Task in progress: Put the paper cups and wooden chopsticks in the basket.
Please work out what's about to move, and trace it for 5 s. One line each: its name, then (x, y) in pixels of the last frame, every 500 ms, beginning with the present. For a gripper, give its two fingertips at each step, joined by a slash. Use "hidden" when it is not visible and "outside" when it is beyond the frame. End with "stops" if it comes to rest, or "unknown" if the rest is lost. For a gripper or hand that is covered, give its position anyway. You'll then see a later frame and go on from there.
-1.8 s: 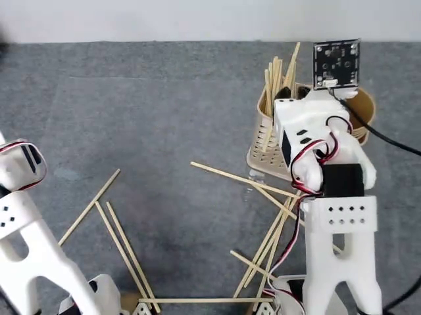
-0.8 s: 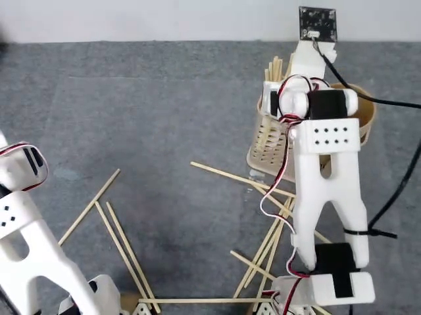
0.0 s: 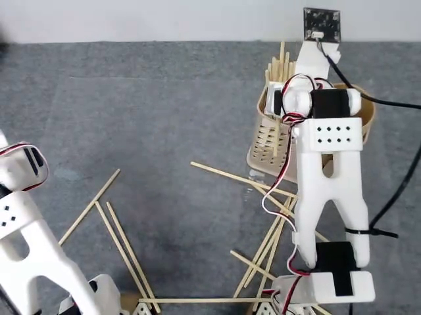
wooden chopstick: (279, 99) (281, 98) (296, 74) (299, 62) (299, 59) (286, 90) (260, 169) (271, 178) (282, 187) (289, 192) (289, 192)
wooden chopstick: (300, 220) (300, 220) (300, 220) (300, 220) (300, 220) (300, 220) (299, 222) (295, 232) (292, 241) (289, 249) (289, 256)
right gripper: (278, 98)/(284, 99) (278, 94)/(284, 94) (293, 62)/(301, 62) (297, 49)/(305, 49) (296, 49)/(304, 49) (288, 79)/(299, 78) (282, 98)/(310, 94) (274, 142)/(298, 133) (265, 185)/(286, 172) (259, 209)/(276, 193) (254, 204)/(269, 187)

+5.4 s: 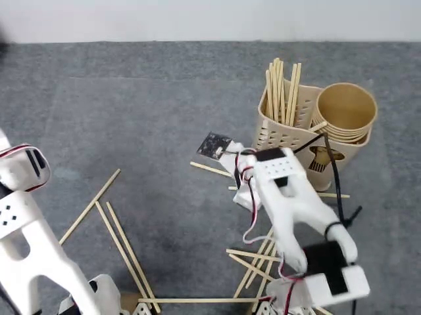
wooden chopstick: (289, 192) (284, 196) (262, 204) (249, 172) (252, 119) (276, 77) (296, 66) (288, 93) (284, 109) stops
wooden chopstick: (248, 181) (245, 184) (227, 188) (213, 151) (231, 85) (269, 44) (296, 40) (291, 77) (289, 109) stops
wooden chopstick: (262, 247) (259, 253) (243, 278) stops
left gripper: (7, 155)/(35, 153) (7, 155)/(35, 153) (7, 155)/(35, 153) (7, 155)/(35, 153) (7, 155)/(35, 153) (7, 155)/(35, 153) (7, 155)/(35, 153) (8, 156)/(36, 154) (20, 163)/(48, 164) (51, 180)/(77, 188) (72, 184)/(92, 196)
right gripper: (250, 200)/(264, 182) (245, 199)/(256, 183) (235, 195)/(239, 189) (223, 158)/(228, 152) (226, 77)/(234, 73) (261, 23)/(270, 21) (292, 18)/(300, 18) (285, 60)/(300, 59) (276, 105)/(303, 100) (264, 156)/(294, 148) (264, 182)/(291, 171)

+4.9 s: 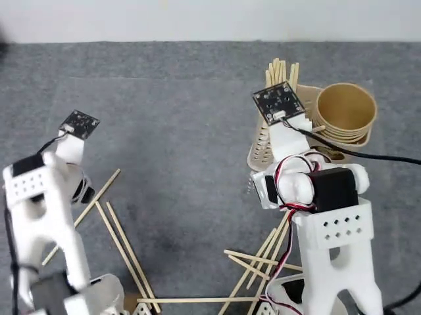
wooden chopstick: (81, 217) (81, 217) (74, 213) (72, 187) (79, 153) (127, 85) (197, 30) (266, 66) (269, 82) (272, 99) (275, 113)
left gripper: (70, 182)/(91, 194) (79, 189)/(96, 201) (83, 196)/(88, 200) (83, 165)/(89, 170) (88, 129)/(95, 133) (123, 70)/(132, 71) (186, 10)/(195, 9) (256, 28)/(264, 28) (185, 61)/(203, 59) (115, 95)/(142, 89) (58, 123)/(92, 115)
right gripper: (264, 180)/(292, 169) (261, 188)/(288, 177) (261, 188)/(288, 177) (255, 203)/(280, 191) (254, 217)/(279, 205) (274, 223)/(302, 215) (303, 215)/(333, 217) (304, 218)/(334, 219) (289, 225)/(316, 220) (273, 232)/(298, 221) (259, 240)/(281, 223)

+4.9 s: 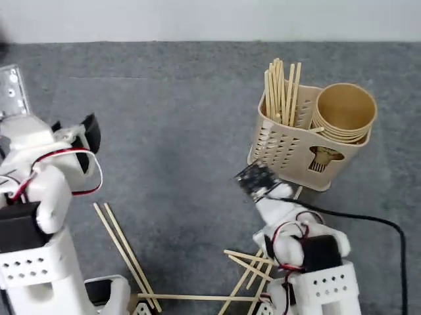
wooden chopstick: (286, 264) (286, 264) (286, 264) (286, 268) (285, 276) hidden hidden hidden (298, 71) (290, 116) (287, 129)
wooden chopstick: (285, 288) (285, 288) (285, 288) (284, 288) (283, 287) hidden hidden hidden (298, 72) (283, 106) (280, 114)
left gripper: (59, 121)/(93, 114) (58, 128)/(91, 120) (57, 134)/(90, 127) (54, 138)/(87, 132) (48, 139)/(81, 133) (46, 141)/(80, 134) (47, 142)/(81, 137) (47, 142)/(81, 137) (48, 143)/(81, 138) (50, 145)/(83, 141) (50, 146)/(84, 142)
right gripper: (261, 238)/(284, 221) (251, 249)/(270, 231) (240, 261)/(255, 241) (234, 267)/(244, 249) (234, 265)/(240, 255) (233, 232)/(237, 225) (243, 156)/(249, 149) (268, 69)/(279, 65) (289, 22)/(310, 19) (280, 62)/(306, 59) (281, 125)/(311, 119)

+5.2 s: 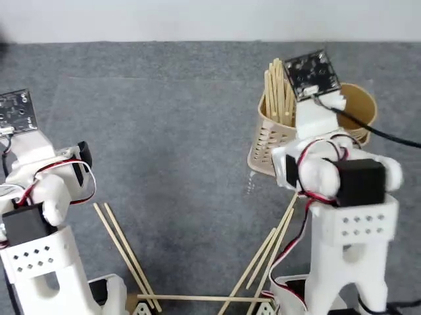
wooden chopstick: (243, 278) (243, 278) (243, 278) (243, 277) (238, 272) (230, 264) stops
wooden chopstick: (274, 238) (274, 238) (274, 238) (272, 237) (260, 233) (232, 229) (225, 228) (226, 228) (226, 228) (225, 228) (221, 225)
wooden chopstick: (271, 262) (271, 262) (271, 262) (271, 263) (272, 264) (263, 259) (257, 253) (257, 252) (257, 252) (257, 252) (259, 254)
left gripper: (51, 146)/(84, 142) (53, 148)/(86, 144) (53, 148)/(86, 144) (53, 148)/(86, 144) (53, 148)/(86, 144) (53, 148)/(86, 144) (53, 148)/(86, 144) (54, 150)/(87, 146) stops
right gripper: (283, 152)/(313, 144) (264, 212)/(289, 204) (259, 240)/(281, 232) (259, 240)/(277, 234) (254, 231)/(262, 228) (229, 214)/(236, 211) (208, 170)/(217, 167) (208, 176)/(222, 169) (212, 196)/(232, 185) (216, 230)/(235, 220) (218, 228)/(230, 221)

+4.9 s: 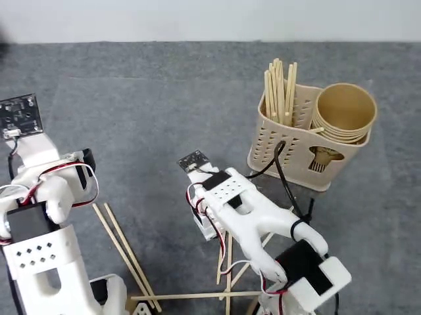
wooden chopstick: (230, 261) (225, 248) (209, 215) (221, 166) (268, 95) (304, 46) (300, 52) (293, 81) (300, 108) (302, 114) (302, 114)
wooden chopstick: (224, 228) (207, 208) (185, 171) (198, 113) (261, 49) (303, 14) (301, 28) (289, 66) (276, 103) (274, 110) (274, 110)
wooden chopstick: (197, 296) (194, 286) (185, 279) (181, 284) stops
left gripper: (55, 152)/(89, 149) (55, 152)/(89, 149) (55, 152)/(89, 149) (55, 152)/(89, 149) (55, 152)/(89, 149) (55, 152)/(89, 149) (55, 152)/(89, 149) (55, 152)/(89, 149) (55, 152)/(89, 149) (57, 154)/(90, 151) (69, 175)/(100, 173)
right gripper: (219, 231)/(234, 222) (205, 211)/(212, 208) (184, 177)/(191, 173) (197, 123)/(206, 119) (255, 55)/(268, 51) (297, 5)/(310, 4) (294, 30)/(307, 30) (285, 74)/(301, 74) (288, 105)/(315, 103) (274, 146)/(305, 141) (267, 198)/(296, 190)

